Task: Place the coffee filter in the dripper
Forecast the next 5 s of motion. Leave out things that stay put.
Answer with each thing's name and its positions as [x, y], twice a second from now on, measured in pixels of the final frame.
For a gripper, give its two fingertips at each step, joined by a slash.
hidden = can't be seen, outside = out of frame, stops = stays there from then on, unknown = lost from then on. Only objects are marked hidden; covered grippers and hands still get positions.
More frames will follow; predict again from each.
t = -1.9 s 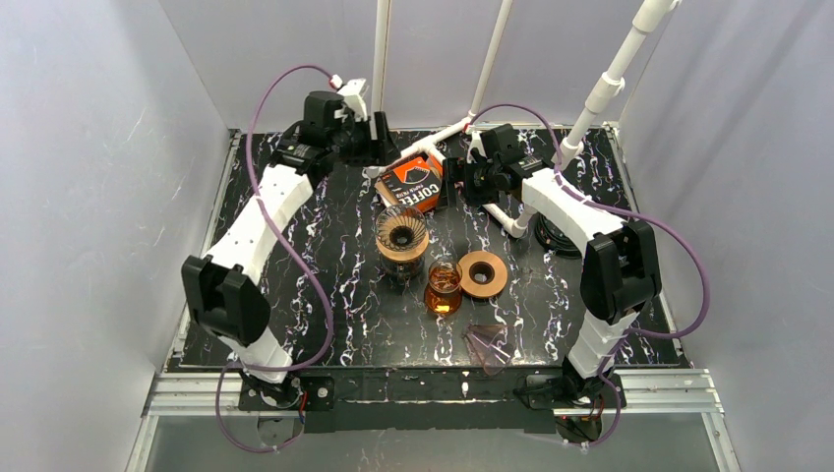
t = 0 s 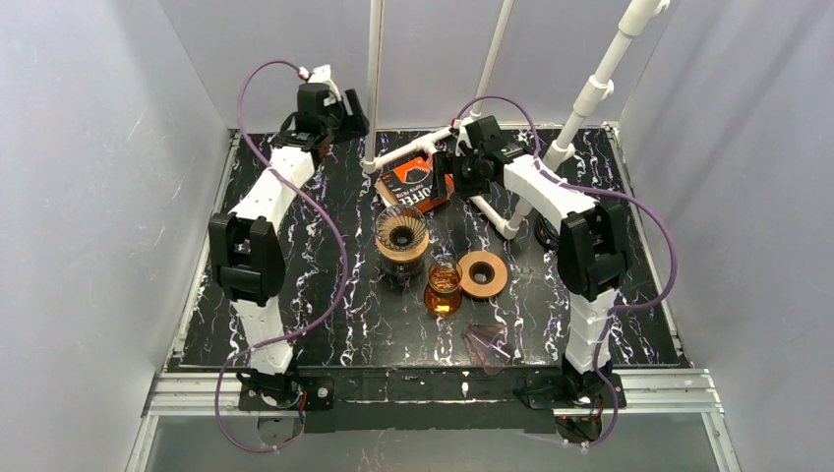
brown paper coffee filter: [397, 190] [397, 190] [397, 190] [387, 193] [379, 196] [380, 196] [380, 197] [381, 197] [383, 195] [382, 194] [371, 211]
orange and black coffee filter box: [413, 185] [413, 185] [413, 185] [404, 188] [397, 191] [397, 191] [397, 192] [398, 192] [400, 190] [401, 189] [392, 205]
robot's left gripper: [341, 129]/[365, 122] [333, 158]/[357, 149] [325, 211]/[353, 198] [325, 238]/[354, 225] [325, 242]/[354, 229] [337, 240]/[362, 224] [354, 225]/[371, 207] [362, 213]/[376, 196] [372, 206]/[378, 199] [374, 204]/[375, 203] [366, 218]/[366, 217]
robot's right gripper: [432, 198]/[460, 196] [430, 193]/[458, 191] [422, 186]/[450, 184] [414, 190]/[438, 188] [402, 201]/[419, 199] [400, 205]/[422, 202] [415, 180]/[441, 176] [427, 176]/[454, 174] [430, 178]/[458, 175] [433, 184]/[461, 181] [436, 188]/[463, 185]

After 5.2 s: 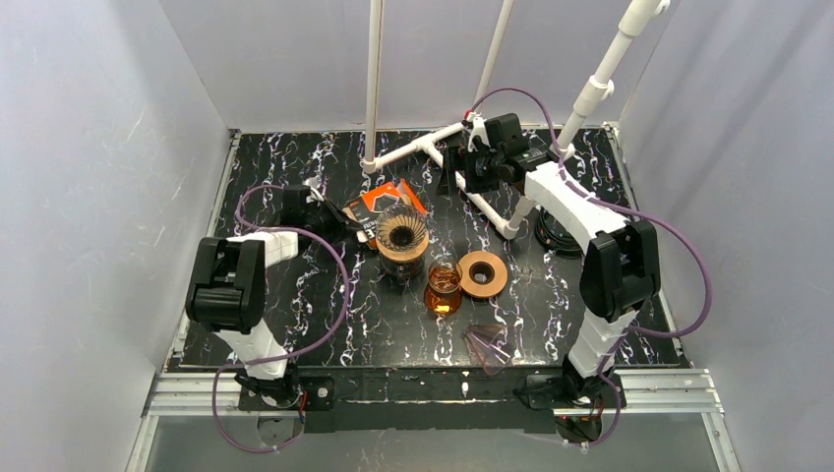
brown paper coffee filter: [366, 219] [358, 227] [351, 229] stops
orange and black coffee filter box: [387, 213] [377, 219] stops
white PVC pipe stand: [499, 125] [500, 125] [503, 125] [503, 125] [503, 125] [503, 125] [503, 125] [503, 125] [503, 125] [490, 124] [476, 121]
robot's left gripper: [360, 226]/[361, 225] [336, 245]/[358, 224] [331, 262]/[352, 240] [343, 255]/[352, 243] [342, 250]/[351, 238] [340, 247]/[349, 234] stops
robot's right gripper: [437, 192]/[465, 189] [445, 193]/[473, 188] [451, 206]/[480, 201] [453, 209]/[481, 204] [448, 212]/[475, 207] [451, 251]/[478, 241] [487, 252]/[523, 244] [515, 209]/[556, 206] [521, 176]/[563, 176] [503, 176]/[540, 170] [484, 184]/[511, 173]

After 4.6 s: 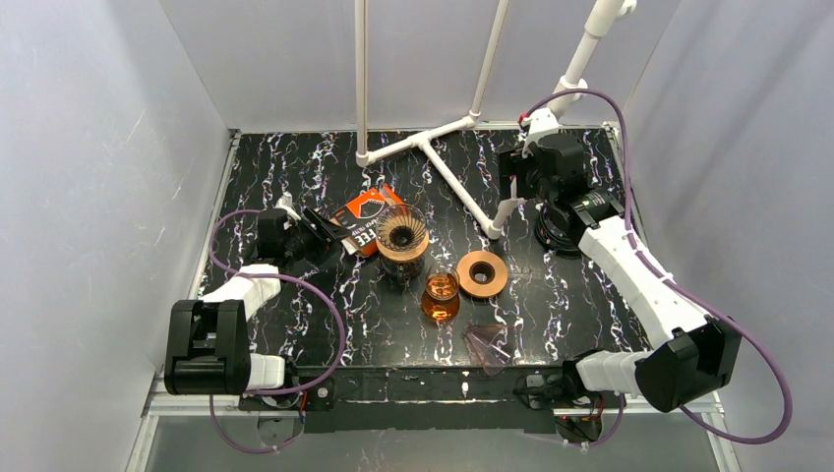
white PVC pipe stand: [486, 124] [472, 120] [469, 118] [460, 117] [438, 115] [427, 113] [424, 112] stops
robot's right gripper: [499, 178]/[534, 170] [475, 189]/[501, 177] [472, 189]/[499, 176] [472, 184]/[500, 170] [453, 156]/[482, 138] [432, 153]/[459, 134] [413, 160]/[438, 141] [402, 167]/[425, 147] [416, 168]/[450, 148] [436, 200]/[470, 188] [451, 228]/[486, 221]

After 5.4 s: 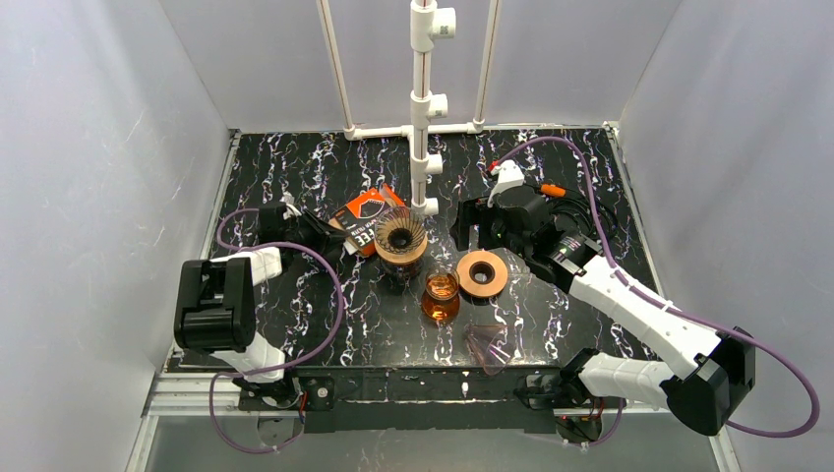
brown paper coffee filter: [351, 229] [351, 229] [351, 229] [345, 237] [335, 231] [362, 240] [389, 249] [406, 262] [405, 282] [407, 297] [412, 297]
robot's left gripper: [344, 238]/[347, 233] [343, 242]/[348, 233] [345, 236]/[346, 234] [341, 239]/[342, 238] [331, 230]/[332, 229] [326, 187]/[326, 187] [364, 220]/[364, 221] [385, 254]/[386, 255] [385, 273]/[385, 274] [382, 295]/[382, 297] [389, 294]/[388, 296]
robot's right gripper: [452, 229]/[486, 222] [452, 230]/[487, 223] [453, 231]/[487, 224] [453, 231]/[487, 224] [454, 230]/[489, 223] [456, 227]/[492, 220] [468, 212]/[499, 211] [477, 214]/[496, 217] [468, 233]/[482, 227] [447, 271]/[456, 255] [436, 291]/[445, 271]

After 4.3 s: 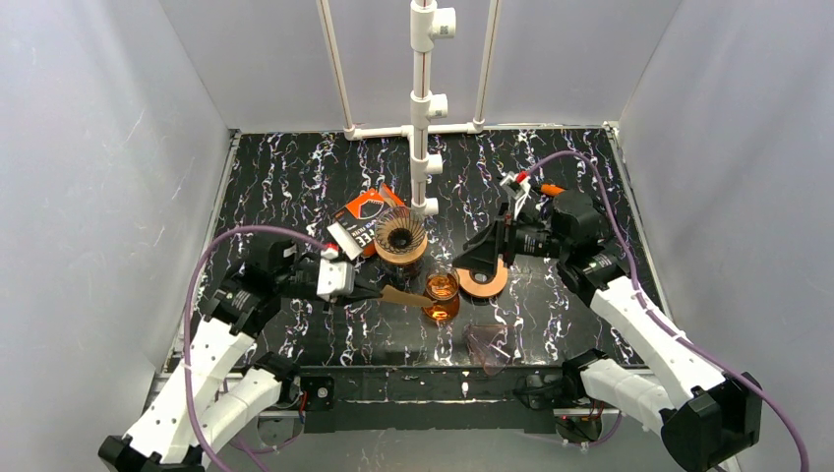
robot's right gripper: [453, 260]/[462, 245] [437, 287]/[445, 266] [435, 294]/[443, 273] [439, 280]/[452, 258] [436, 282]/[447, 260] [435, 285]/[446, 263] [433, 286]/[446, 266] [435, 286]/[446, 266] [435, 282]/[447, 261] [430, 289]/[440, 269] [428, 289]/[439, 269]

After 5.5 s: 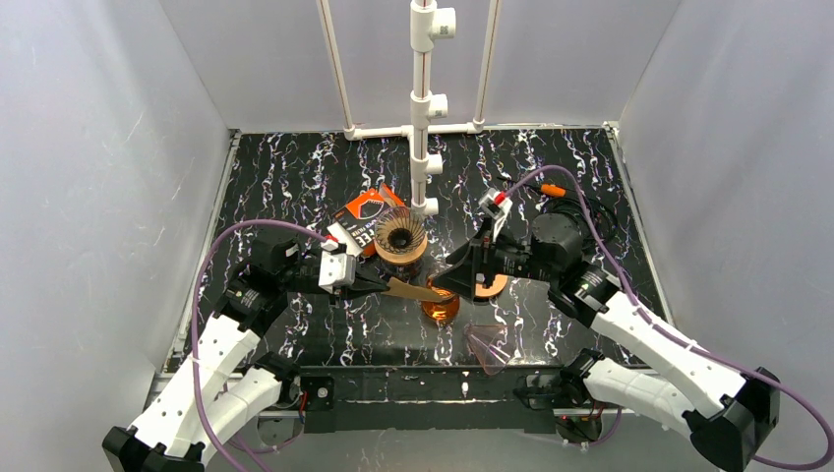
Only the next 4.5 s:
brown paper coffee filter: [413, 291] [409, 291] [414, 288] [410, 282] [412, 287] [413, 289] [403, 287] [395, 286] stops
robot's left gripper: [391, 286]/[391, 288] [391, 285]/[391, 287] [391, 285]/[391, 287] [391, 288]/[391, 290] [390, 293]/[390, 295] [392, 286]/[391, 288] [376, 272]/[375, 273] stops
robot's right gripper: [431, 279]/[445, 259] [429, 289]/[440, 268] [425, 292]/[437, 272] [426, 280]/[438, 267] [438, 259]/[459, 244] [434, 267]/[450, 252] [434, 278]/[438, 262] [432, 278]/[432, 260] [424, 291]/[424, 279] [425, 291]/[426, 280]

